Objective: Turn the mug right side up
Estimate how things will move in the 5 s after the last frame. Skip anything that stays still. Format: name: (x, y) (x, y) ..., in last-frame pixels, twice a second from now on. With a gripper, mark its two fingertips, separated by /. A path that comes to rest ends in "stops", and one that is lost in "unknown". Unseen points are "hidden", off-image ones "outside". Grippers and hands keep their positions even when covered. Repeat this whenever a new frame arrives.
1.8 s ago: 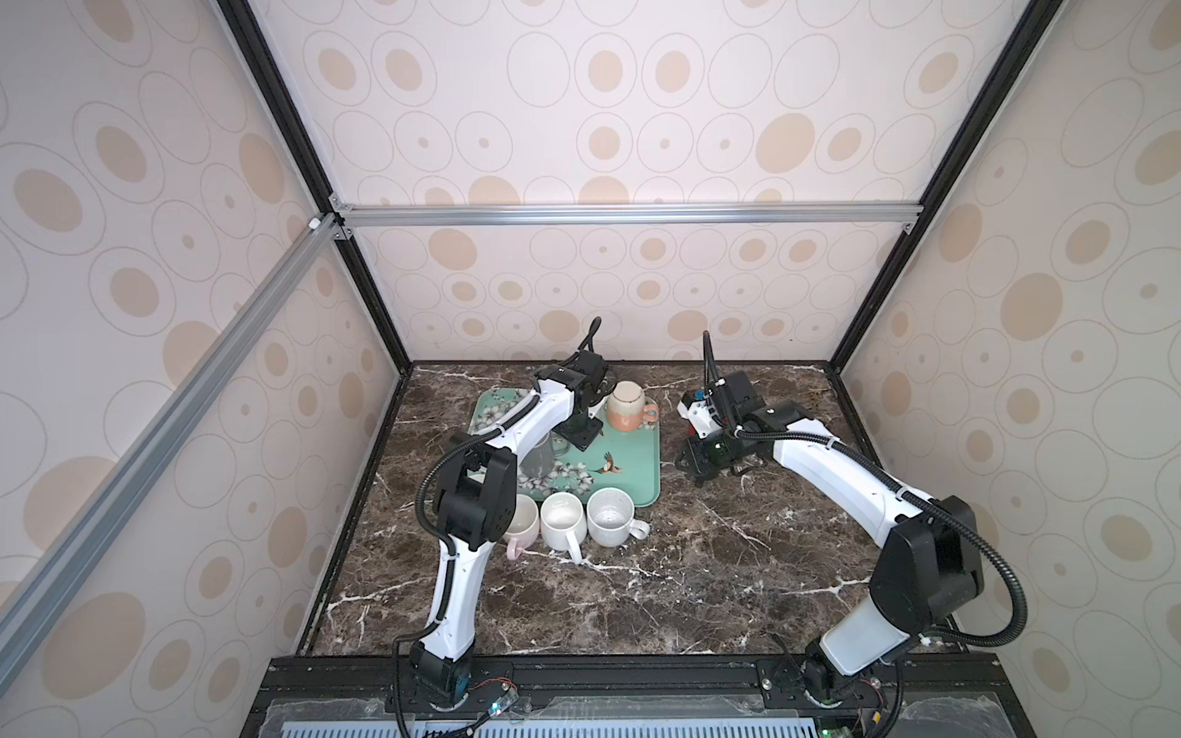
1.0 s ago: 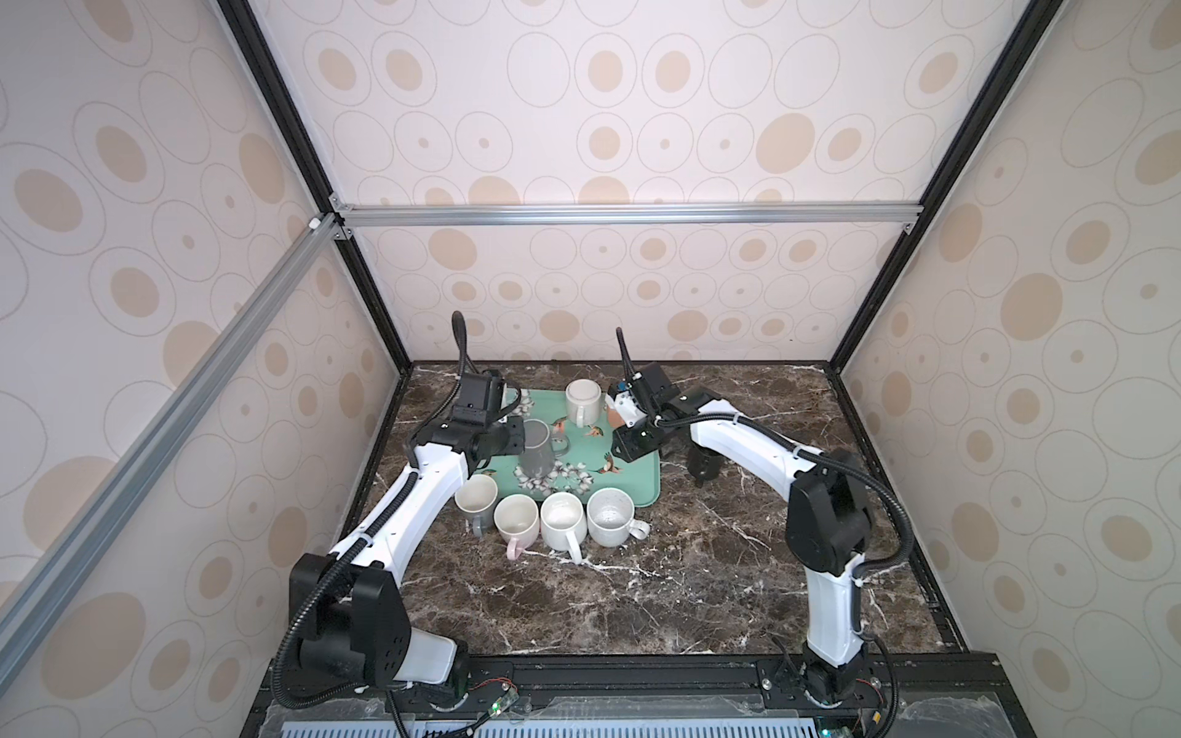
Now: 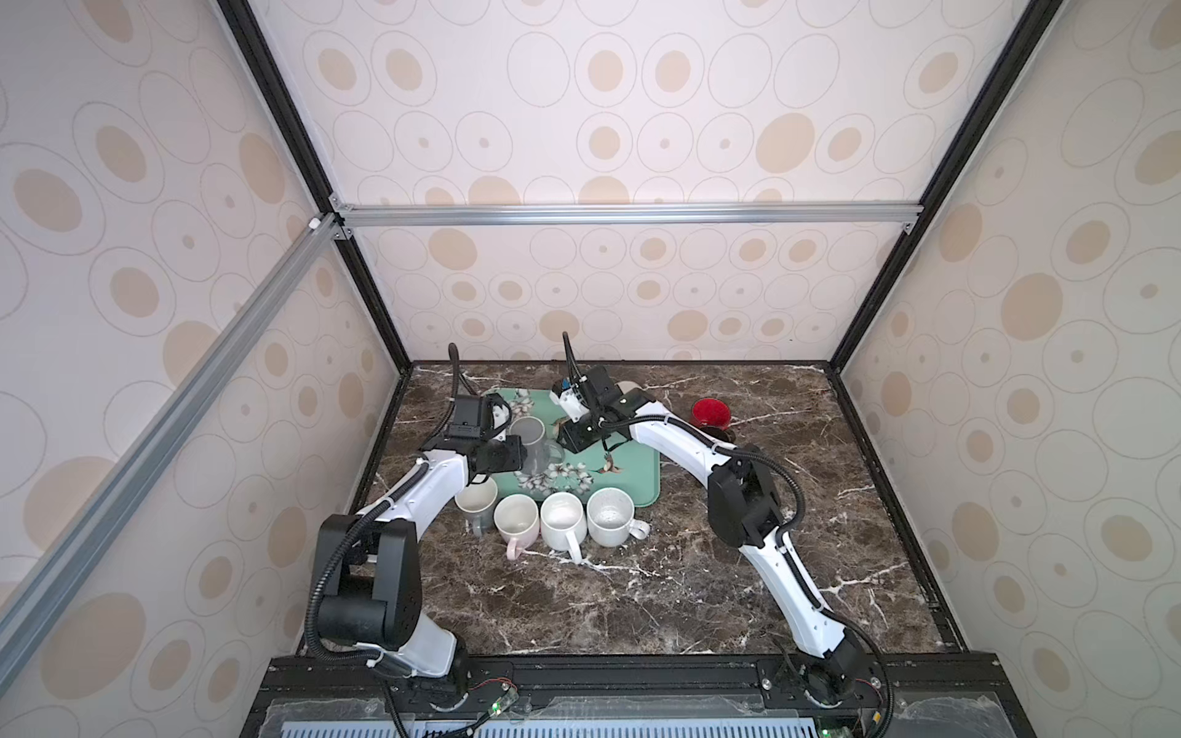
grey mug: (528, 445) (526, 443) (524, 441) (523, 441) (525, 440) (526, 439) (528, 437) (538, 420) (563, 379) (589, 363) (600, 367)
robot's left gripper: (510, 455)/(526, 453) (508, 454)/(530, 449) (517, 452)/(539, 444) (524, 442)/(544, 436) (531, 444)/(553, 439) (525, 443)/(545, 439) (530, 439)/(536, 439) (530, 434)/(537, 435) (551, 398)/(557, 400) (583, 388)/(586, 391) (590, 393)/(592, 396)
robot's right gripper: (554, 440)/(564, 434) (552, 448)/(561, 441) (539, 447)/(548, 441) (535, 454)/(543, 448) (574, 445)/(584, 439) (606, 470)/(616, 465) (611, 466)/(622, 461) (625, 448)/(637, 444) (653, 420)/(666, 416) (643, 407)/(649, 400) (638, 394)/(638, 388)

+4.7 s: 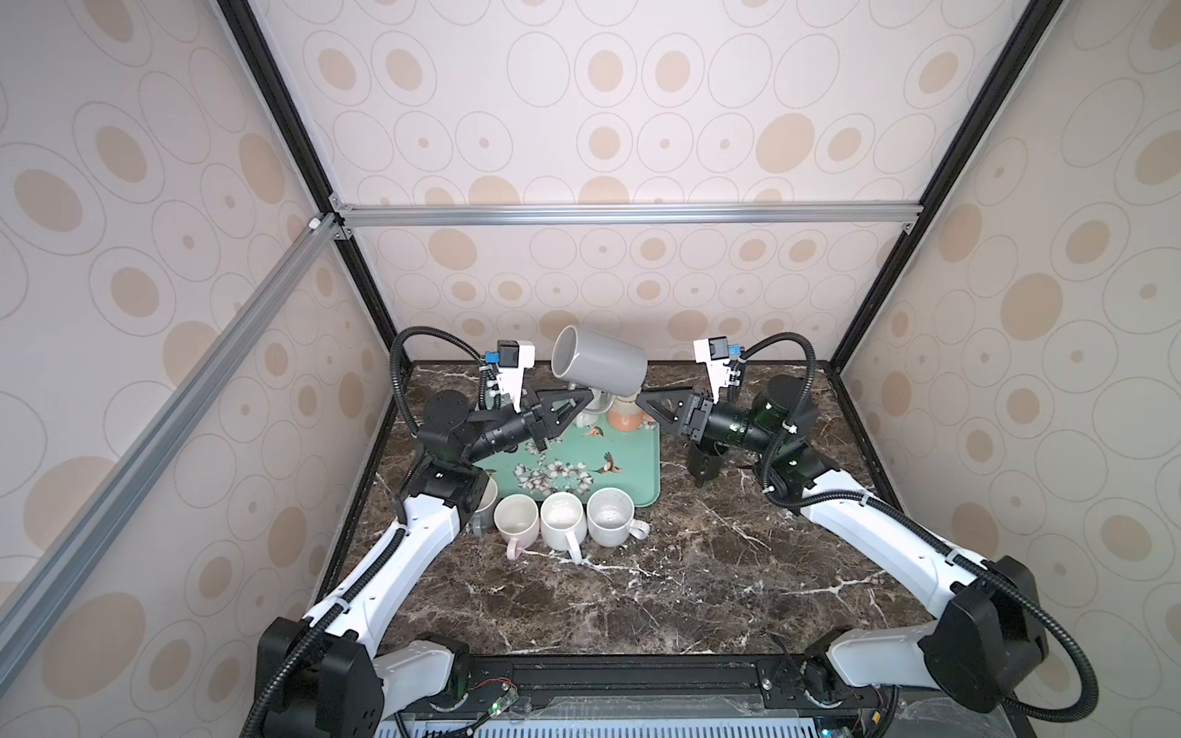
grey mug: (600, 363) (601, 370) (602, 376) (650, 411) (699, 445) (747, 480) (731, 487) stops
robot's left gripper: (588, 390)/(591, 393) (592, 397)/(593, 400) (593, 403)/(595, 406) (587, 404)/(596, 415) (576, 409)/(589, 418) (575, 411)/(589, 419) (576, 414)/(589, 421) (572, 418)/(587, 424) (553, 427)/(572, 426) (574, 424)/(598, 426) (572, 423)/(595, 426)
robot's right gripper: (641, 403)/(643, 396) (637, 385)/(635, 378) (620, 389)/(619, 388) (628, 392)/(628, 392) (696, 454)/(699, 453) (725, 475)/(728, 475) (716, 481)/(719, 480) (711, 463)/(723, 462) (718, 441)/(733, 439) (735, 440)/(752, 438) (736, 447)/(756, 444)

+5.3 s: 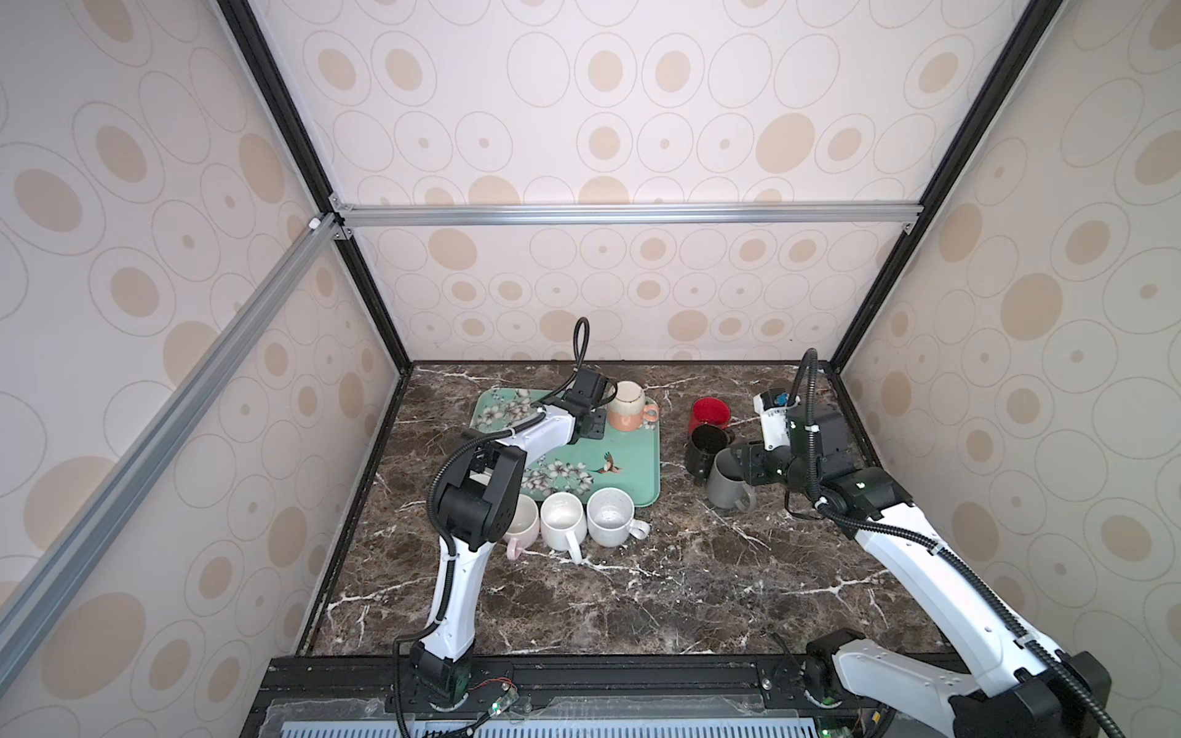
white mug with red interior: hidden hidden hidden (572, 438) (572, 436) (568, 432) (564, 420) (565, 397) (573, 391) (590, 397) (624, 402)
robot's left gripper: (574, 420)/(596, 423) (577, 417)/(588, 418) (571, 439)/(578, 440) (555, 448)/(578, 452) (558, 443)/(577, 445) (562, 446)/(568, 447) (556, 436)/(562, 437) (552, 421)/(558, 423) (561, 417)/(566, 420) (578, 424)/(582, 426) (608, 428)/(610, 431)
robot's right gripper: (733, 446)/(753, 444) (730, 449)/(751, 446) (720, 455)/(740, 453) (705, 462)/(723, 461) (703, 465)/(721, 465) (702, 467)/(719, 467) (701, 465)/(718, 465) (694, 454)/(707, 454) (667, 444)/(675, 441) (657, 438)/(662, 433) (646, 431)/(650, 425)

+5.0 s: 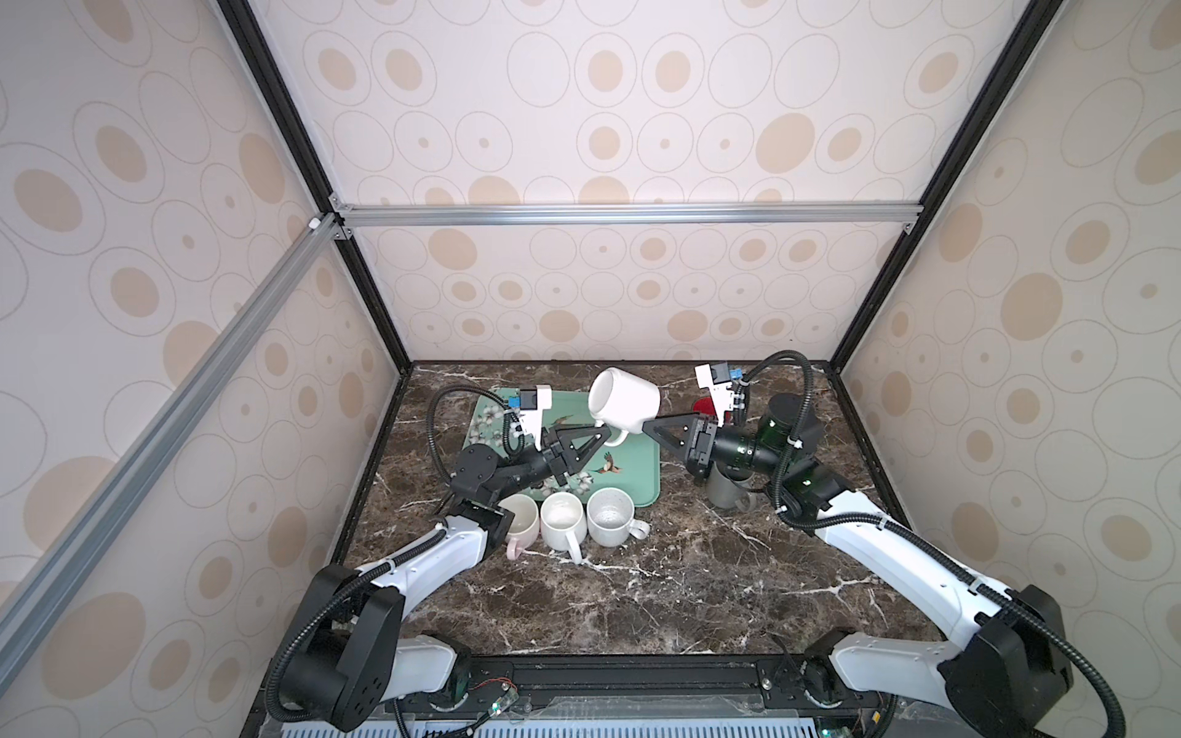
white mug with red interior: (624, 402) (636, 406) (648, 411) (670, 410) (717, 393) (732, 405) (747, 417) (757, 424) (749, 416) stops
robot's left gripper: (608, 428)/(610, 431) (626, 436)/(627, 439) (630, 437)/(631, 439) (627, 431)/(629, 444) (610, 425)/(620, 439) (602, 432)/(617, 446) stops
robot's right gripper: (646, 431)/(650, 425) (649, 423)/(651, 416) (649, 423)/(648, 421) (658, 421)/(659, 420) (707, 390)/(710, 390) (765, 422)/(768, 422) (753, 437)/(756, 437) (738, 414)/(741, 414) (730, 404)/(733, 404) stops

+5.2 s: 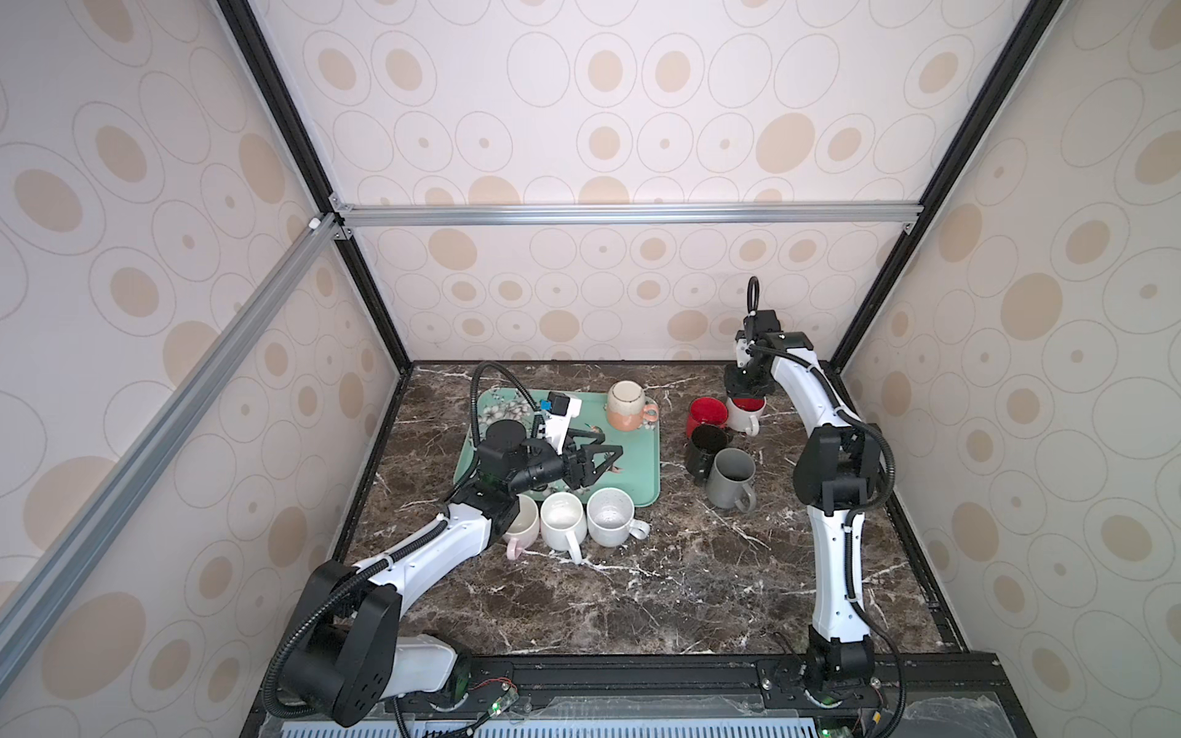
peach and cream mug: (627, 406) (627, 406) (627, 406) (627, 406) (623, 405) (615, 404) (609, 404) (607, 404) (609, 405) (616, 423) (618, 428)
robot's left gripper: (605, 437)/(621, 450) (604, 436)/(620, 449) (597, 433)/(615, 445) (566, 434)/(590, 434) (563, 441)/(588, 441) (557, 440)/(583, 440) (551, 442)/(577, 442) (548, 442)/(574, 442) stops
robot's right gripper: (728, 388)/(740, 388) (708, 380)/(721, 377) (651, 394)/(665, 385) (646, 407)/(660, 398) (643, 413)/(656, 403) (633, 419)/(637, 415) (627, 439)/(633, 433) (619, 417)/(632, 407) (618, 415)/(622, 412) (629, 433)/(634, 429) (628, 445)/(633, 442)

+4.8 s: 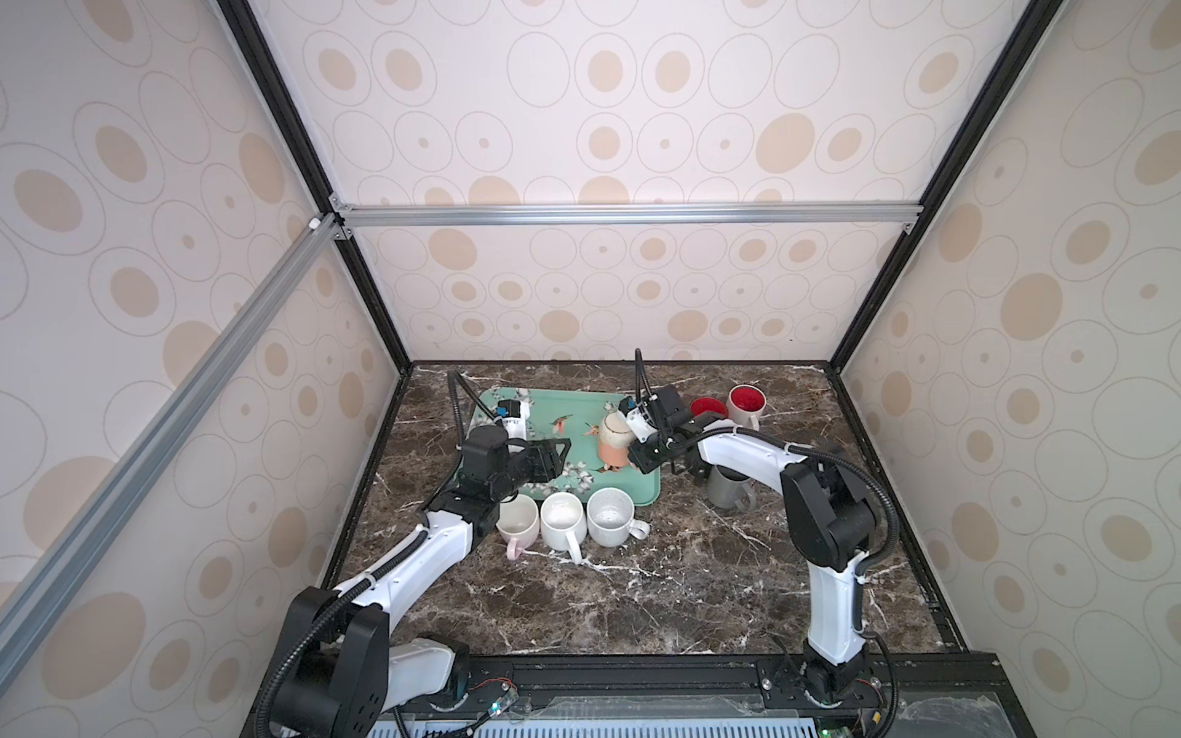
peach and cream mug: (616, 439) (621, 405) (624, 393) (606, 394) (588, 396) (581, 408) (579, 417) (590, 423) (615, 432) (668, 448) (684, 483)
robot's left gripper: (543, 444)/(569, 443) (534, 436)/(562, 436) (540, 420)/(561, 420) (560, 419)/(573, 418) (572, 417)/(578, 420) (576, 412)/(576, 415) (581, 415)/(581, 415) (577, 412)/(579, 412) (617, 434)/(620, 434) (684, 455)/(688, 457) (719, 489)/(722, 493)
robot's right gripper: (628, 453)/(633, 449) (628, 419)/(633, 416) (628, 419)/(633, 418) (613, 421)/(616, 420) (599, 429)/(601, 428) (592, 441)/(593, 440) (592, 450)/(594, 448) (617, 451)/(626, 443) (674, 441)/(693, 434) (727, 452)/(749, 453) (755, 456)/(783, 459)

